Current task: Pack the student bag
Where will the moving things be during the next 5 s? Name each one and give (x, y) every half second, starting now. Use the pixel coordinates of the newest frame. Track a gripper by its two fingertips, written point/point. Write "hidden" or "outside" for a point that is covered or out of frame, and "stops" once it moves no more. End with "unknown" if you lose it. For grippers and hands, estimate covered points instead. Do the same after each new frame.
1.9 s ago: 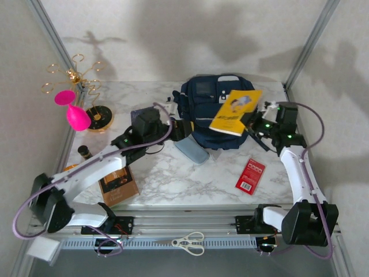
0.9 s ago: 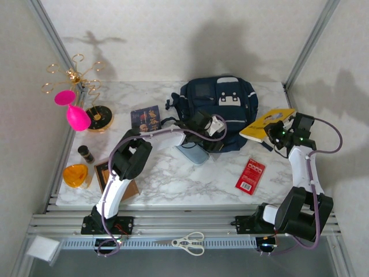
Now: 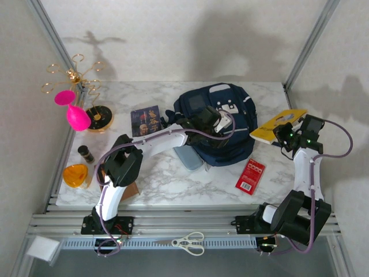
navy blue backpack: (216, 123) (216, 123) (216, 123) (215, 120) (215, 123) (214, 124) (210, 121) (208, 120) stops
yellow book: (278, 126) (275, 125) (274, 125) (272, 128) (236, 137) (222, 127) (213, 121) (210, 120) (209, 117) hidden hidden
left gripper: (226, 142)/(221, 145) (231, 143)/(226, 146) (233, 143)/(230, 145) (224, 120)/(222, 121) (222, 111)/(220, 113) (223, 111)/(220, 112) (219, 110)/(217, 111) (217, 110)/(215, 111) (216, 109)/(214, 110) (216, 109)/(213, 110) (219, 118)/(213, 121)
right gripper: (271, 129)/(273, 132) (269, 129)/(271, 132) (268, 129)/(270, 132) (266, 134)/(268, 137) (237, 143)/(238, 146) (225, 130)/(227, 133) (217, 124)/(219, 127) (214, 131)/(215, 134) (215, 130)/(216, 133) (217, 123)/(218, 126) (246, 126)/(246, 132)

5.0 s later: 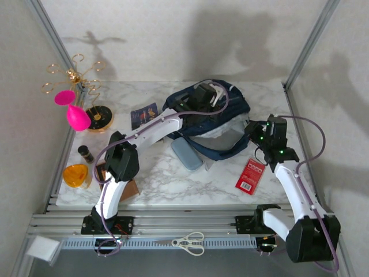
dark blue book with portrait: (146, 124) (146, 124) (146, 124) (146, 124) (145, 124) (143, 123) (146, 121) (149, 119) (150, 118) (151, 116) (153, 108)
left gripper: (219, 118)/(213, 121) (180, 117)/(178, 125) (162, 125)/(160, 132) (144, 133)/(143, 139) (139, 135)/(138, 141) (139, 135)/(138, 141) (134, 128)/(135, 134) (134, 121)/(137, 128) (141, 122)/(145, 130) (143, 123)/(144, 128) (146, 116)/(145, 119)
right gripper: (246, 126)/(246, 132) (193, 125)/(194, 132) (173, 127)/(174, 135) (152, 129)/(153, 137) (150, 126)/(151, 133) (151, 122)/(153, 127) (155, 118)/(156, 122) (158, 115)/(159, 118) (159, 113)/(161, 117) (161, 111)/(168, 118) (169, 108)/(180, 118)

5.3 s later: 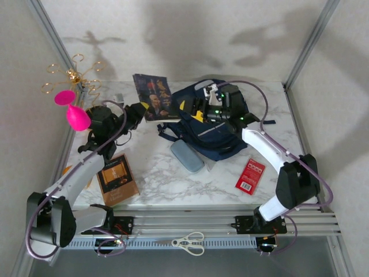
navy blue backpack: (209, 118) (209, 118) (209, 118) (209, 118) (208, 119) (204, 118) (201, 118) (199, 116) (200, 118) stops
dark blue book with portrait: (156, 99) (174, 98) (191, 96) (239, 96) (274, 111) (268, 115) (262, 119) (259, 125) (244, 134) (226, 132) (218, 125)
left gripper: (149, 106)/(148, 109) (164, 106)/(163, 109) (179, 107)/(178, 110) (204, 123)/(202, 130) (236, 148)/(228, 154) (231, 145)/(225, 149) (225, 141)/(221, 144) (214, 136)/(211, 138) (216, 132)/(214, 134) (214, 121)/(212, 122) (213, 119)/(210, 120)
right gripper: (179, 106)/(192, 117) (191, 108)/(198, 115) (202, 109)/(204, 113) (242, 107)/(243, 110) (270, 118)/(272, 122) (266, 122)/(267, 126) (261, 126)/(263, 130) (258, 133)/(260, 136) (245, 142)/(246, 145) (230, 140)/(232, 144) (222, 134)/(223, 140)

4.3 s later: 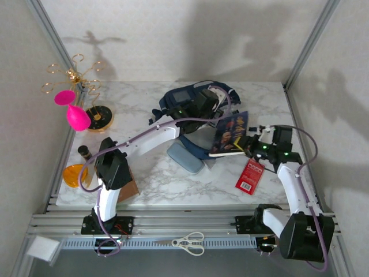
dark blue book with portrait: (230, 134) (221, 128) (212, 121) (205, 114) (203, 110) hidden hidden hidden hidden hidden hidden
brown and black book: (116, 181) (116, 181) (116, 181) (116, 181) (116, 181) (116, 181) (116, 181) (116, 181) (117, 181) (116, 178) (131, 160)
left gripper: (215, 122)/(213, 123) (213, 120)/(211, 121) (212, 117)/(209, 118) (210, 115)/(208, 116) (210, 114)/(208, 115) (214, 130)/(205, 137) (145, 134)/(150, 144) (131, 164)/(129, 173) (123, 175)/(120, 182) (122, 173)/(119, 181) (125, 154)/(126, 162)
right gripper: (234, 143)/(235, 145) (225, 137)/(226, 142) (217, 131)/(218, 138) (211, 126)/(211, 134) (214, 125)/(216, 128) (224, 123)/(225, 128) (177, 145)/(178, 152) (140, 166)/(142, 174) (129, 175)/(130, 184) (127, 176)/(128, 181) (140, 159)/(141, 163)

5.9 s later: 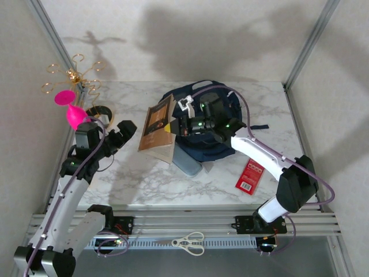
brown and black book: (159, 128) (166, 123) (174, 118) (181, 113) (205, 106) (208, 101) (208, 104) (230, 108) (252, 118) (256, 125) (248, 128)
left gripper: (130, 121)/(137, 129) (144, 121)/(148, 127) (158, 121)/(159, 126) (172, 121)/(170, 124) (195, 115)/(193, 118) (196, 112)/(194, 115) (197, 114)/(195, 119) (202, 121)/(200, 128) (215, 139)/(211, 145) (220, 141)/(216, 145) (216, 128)/(212, 131)
right gripper: (164, 128)/(165, 131) (173, 123)/(177, 127) (182, 118)/(188, 124) (191, 113)/(199, 120) (202, 110)/(206, 115) (210, 104)/(216, 114) (212, 113)/(213, 115) (232, 115)/(234, 118) (251, 123)/(253, 126) (254, 129)/(256, 132) (247, 133)/(249, 136)

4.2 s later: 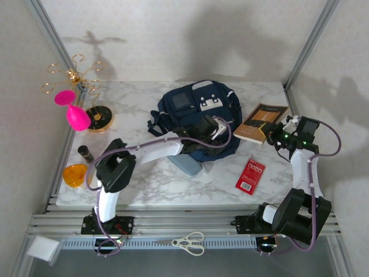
brown and black book: (261, 123) (253, 126) (245, 129) (236, 132) (226, 128) (216, 124) (207, 120) (204, 116) (202, 113) hidden (203, 112)
left gripper: (223, 149)/(218, 154) (218, 136)/(214, 139) (214, 123)/(211, 125) (210, 109)/(208, 110) (208, 109)/(206, 110) (206, 109)/(203, 111) (204, 110)/(202, 111) (204, 110)/(201, 111) (204, 110)/(201, 111) (204, 111)/(201, 113) (208, 117)/(204, 119)
right gripper: (259, 128)/(261, 130) (251, 131)/(253, 134) (244, 134)/(246, 137) (236, 137)/(238, 140) (228, 136)/(231, 141) (220, 134)/(224, 141) (213, 133)/(217, 140) (212, 130)/(215, 135) (209, 129)/(210, 132) (203, 130)/(204, 133) (223, 123)/(224, 127)

